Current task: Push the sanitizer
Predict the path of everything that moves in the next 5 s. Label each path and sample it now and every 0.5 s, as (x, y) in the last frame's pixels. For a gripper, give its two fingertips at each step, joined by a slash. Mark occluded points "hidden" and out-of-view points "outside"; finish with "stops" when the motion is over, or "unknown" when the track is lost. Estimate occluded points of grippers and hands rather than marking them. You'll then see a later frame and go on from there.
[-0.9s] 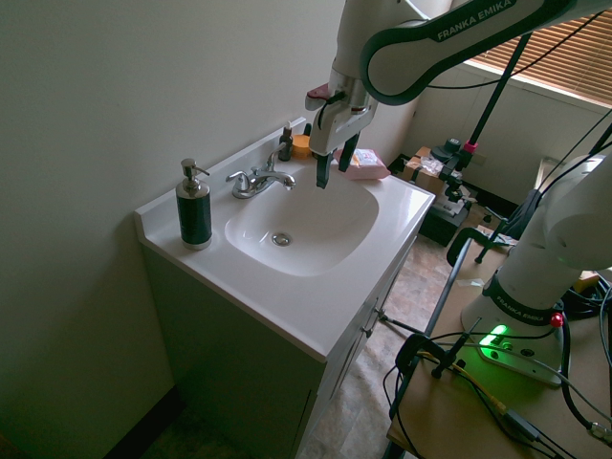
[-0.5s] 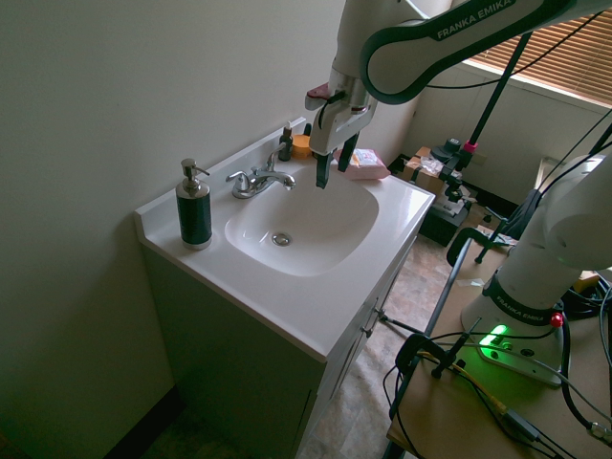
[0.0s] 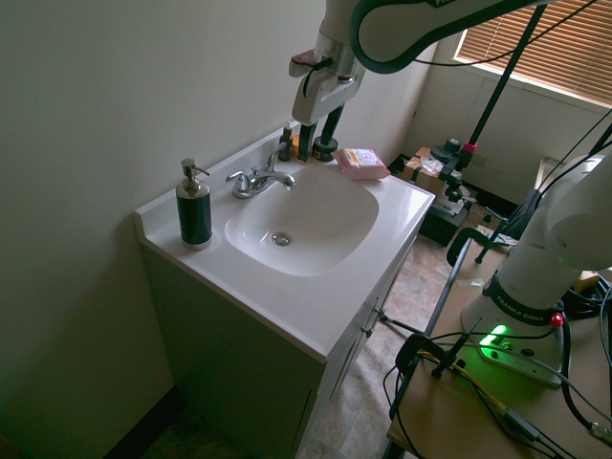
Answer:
robot gripper: (302, 160)/(324, 143) (250, 141)/(275, 122) (208, 142)/(233, 123) (195, 147)/(211, 134) (191, 160)/(195, 157) (192, 161)/(196, 159) (193, 163)/(196, 160) (193, 167)/(197, 164) (197, 167)/(200, 164) (215, 148)/(219, 146) (286, 138)/(292, 135)

